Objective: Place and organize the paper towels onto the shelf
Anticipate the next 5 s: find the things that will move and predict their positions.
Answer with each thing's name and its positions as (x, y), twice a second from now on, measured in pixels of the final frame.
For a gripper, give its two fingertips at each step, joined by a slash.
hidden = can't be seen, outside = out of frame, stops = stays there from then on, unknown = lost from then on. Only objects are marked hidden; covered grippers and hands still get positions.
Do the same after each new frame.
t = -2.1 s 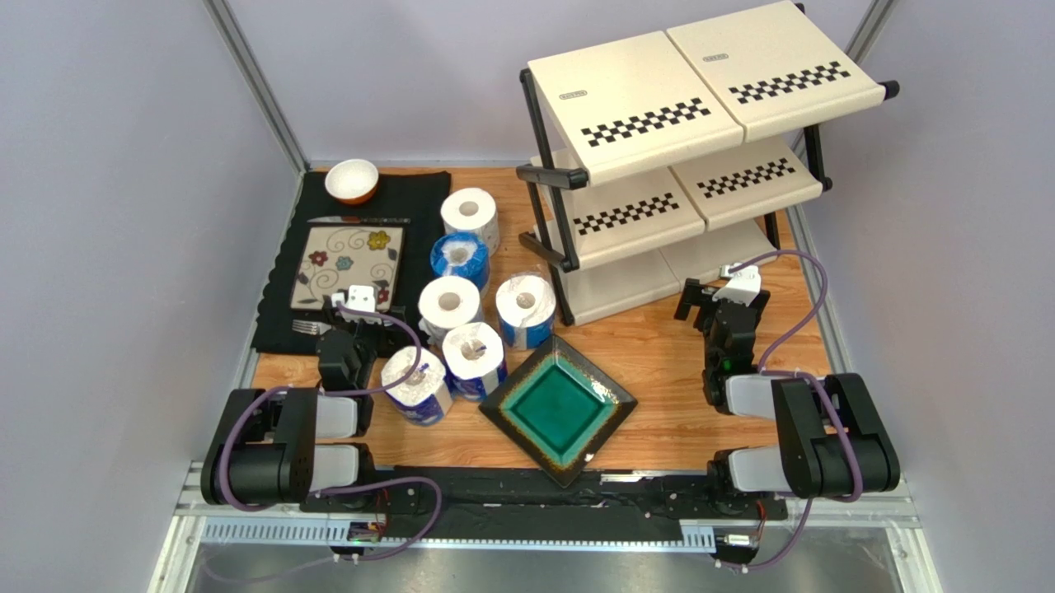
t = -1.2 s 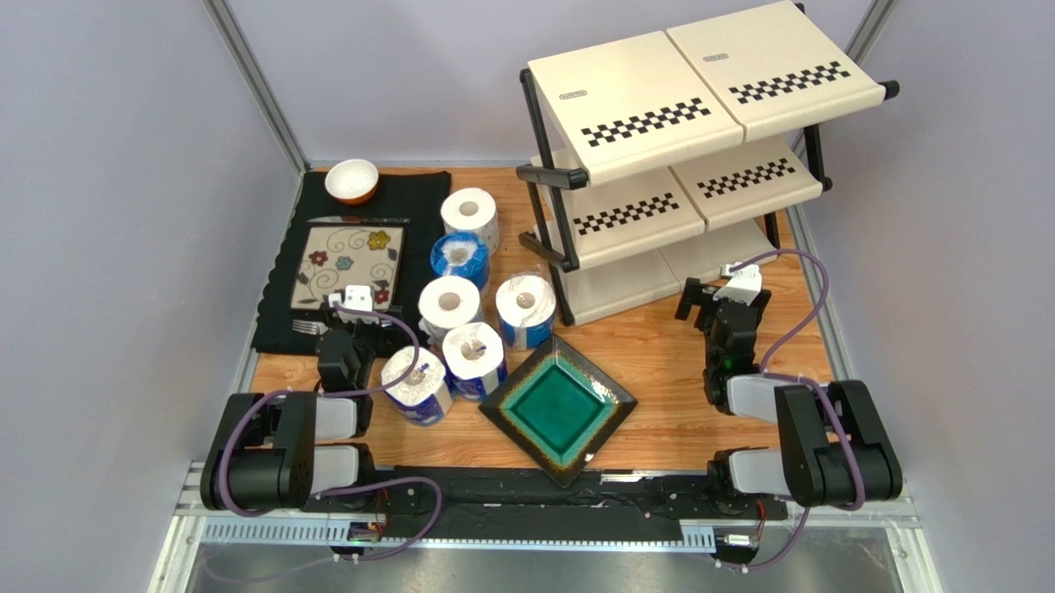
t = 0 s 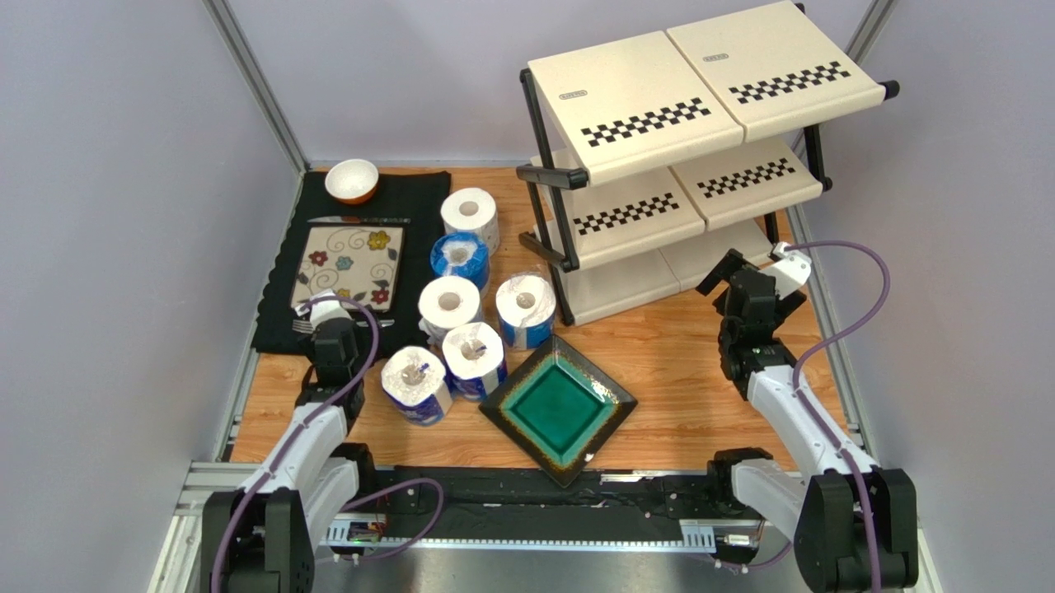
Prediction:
blue-wrapped Tempo paper roll: (475, 359) (475, 359) (475, 359) (475, 359) (475, 359) (475, 359) (475, 359) (475, 359) (477, 358) (486, 355) (559, 332)
robot's right gripper: (718, 273)/(759, 301) (700, 277)/(742, 301) (631, 296)/(680, 306) (537, 324)/(586, 315) (494, 345)/(540, 330) (475, 355)/(519, 339) (464, 353)/(509, 340) (476, 346)/(519, 339) (477, 351)/(502, 347) (495, 349)/(508, 346) (569, 327)/(583, 327)

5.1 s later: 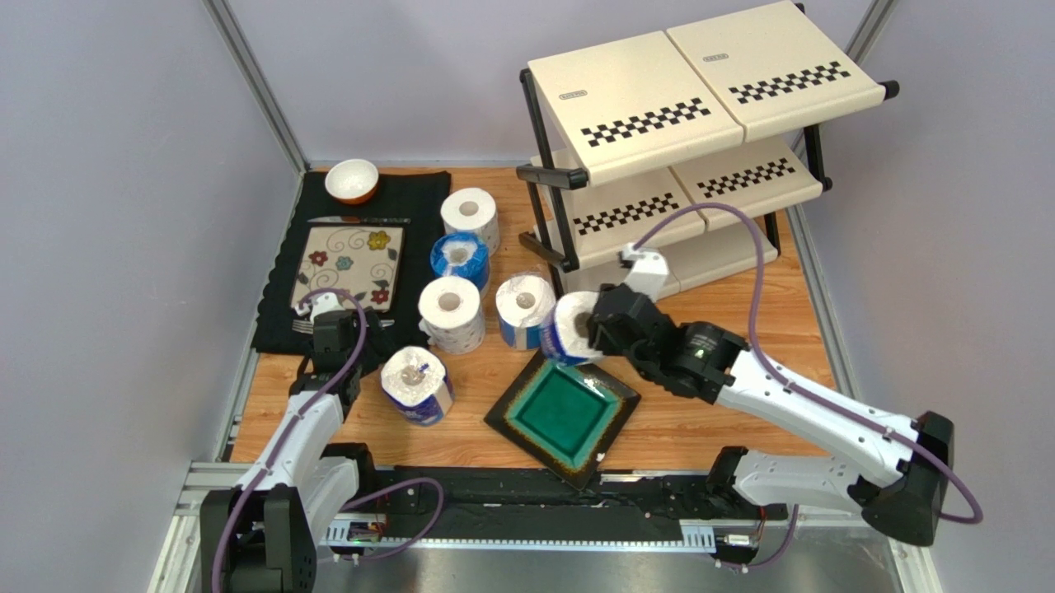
blue-wrapped Tempo paper roll: (574, 328) (696, 290) (724, 277) (723, 254) (720, 241) (717, 240) (715, 238) (715, 239) (719, 248) (728, 264) (745, 283)
robot's right gripper: (590, 323)/(604, 324) (714, 293)/(725, 302) (741, 278)/(751, 287) (738, 252)/(747, 260) (740, 236)/(749, 245) (735, 240)/(744, 248) (732, 237)/(741, 247) (731, 239)/(741, 249) (738, 245)/(748, 254) (740, 261)/(749, 272) (759, 289)/(770, 300)

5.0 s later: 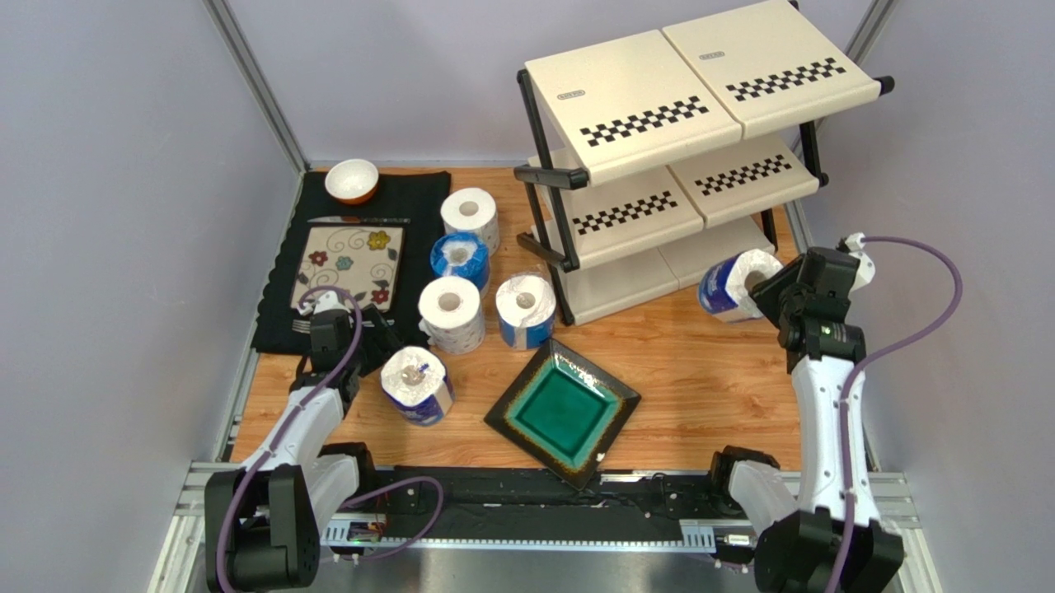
blue-wrapped Tempo paper roll: (740, 285) (789, 233) (843, 143) (847, 81) (808, 61) (793, 57) (781, 57) (757, 55) (742, 51) (727, 51) (727, 51)
robot's right gripper: (757, 287)/(767, 298) (809, 235)/(821, 248) (870, 154)/(883, 169) (856, 49)/(869, 62) (826, 57)/(838, 69) (819, 62)/(831, 73) (811, 48)/(832, 68) (800, 26)/(822, 48) outside/(820, 22) (795, 27)/(814, 46) (684, 156)/(711, 136)

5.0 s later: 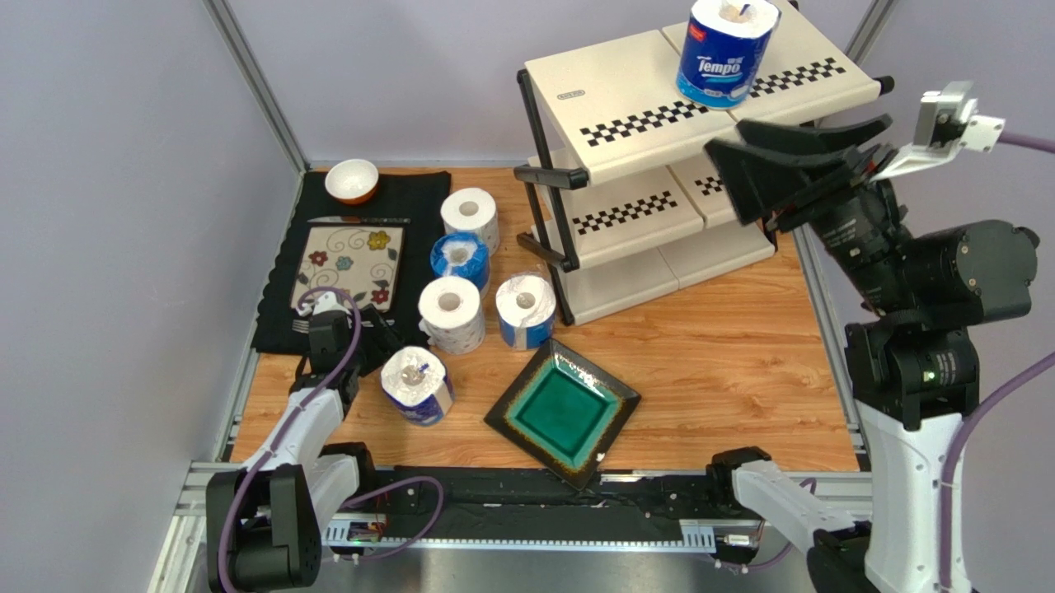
blue-wrapped Tempo paper roll: (727, 51) (727, 51) (727, 51) (727, 51) (727, 51) (727, 51) (727, 51) (727, 51) (731, 49) (741, 44) (746, 39)
blue-wrapped Tempo paper roll: (417, 385) (417, 385) (417, 385) (417, 385) (417, 385) (417, 385) (418, 385) (427, 380) (472, 318) (562, 172) (633, 88)
robot's right gripper: (709, 133)/(737, 117) (487, 320)/(513, 295) (428, 350)/(461, 333) (418, 363)/(453, 348) (422, 371)/(455, 357) (418, 372)/(450, 359) (418, 373)/(448, 361) (429, 370)/(444, 363) (454, 325)/(470, 317) (586, 158)/(605, 159) (654, 84)/(675, 88)

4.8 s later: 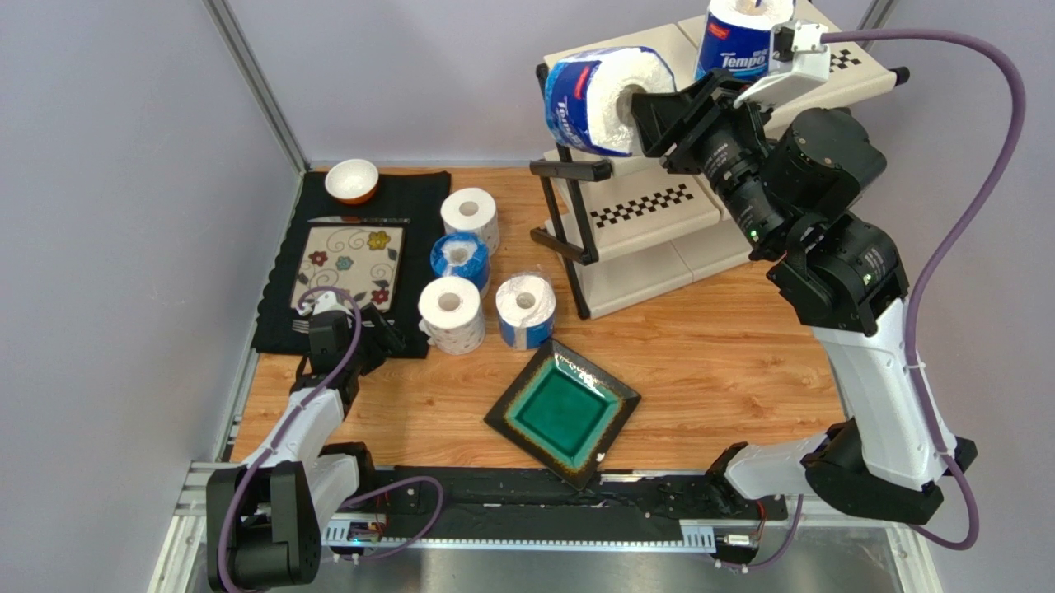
blue-wrapped Tempo paper roll: (743, 41) (750, 35) (758, 26) (764, 22) (768, 19) (768, 20) (767, 29) (764, 37) stops
blue-wrapped Tempo paper roll: (608, 102) (677, 63) (695, 55) (702, 54) (702, 60) (704, 61) (696, 56) (685, 49) stops
robot's right gripper: (636, 98)/(655, 101) (693, 62)/(715, 69) (717, 51)/(737, 59) (725, 51)/(744, 59) (723, 59)/(743, 67) (720, 52)/(753, 67) (723, 33)/(757, 49) (723, 26)/(756, 42) (736, 70)/(770, 83) (886, 42)/(915, 72) (830, 45)/(855, 69)

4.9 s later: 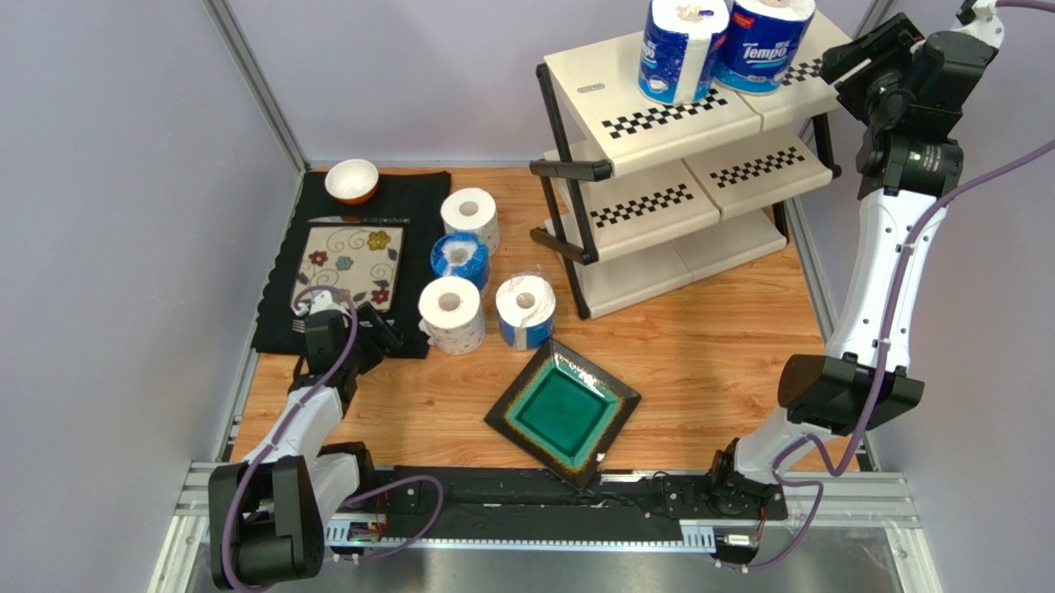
robot's right gripper: (834, 53)/(858, 78) (816, 35)/(842, 55) (798, 41)/(822, 59) (824, 60)/(853, 82) (719, 216)/(744, 230) (570, 331)/(605, 327) (485, 328)/(522, 311) (451, 301)/(485, 285) stops

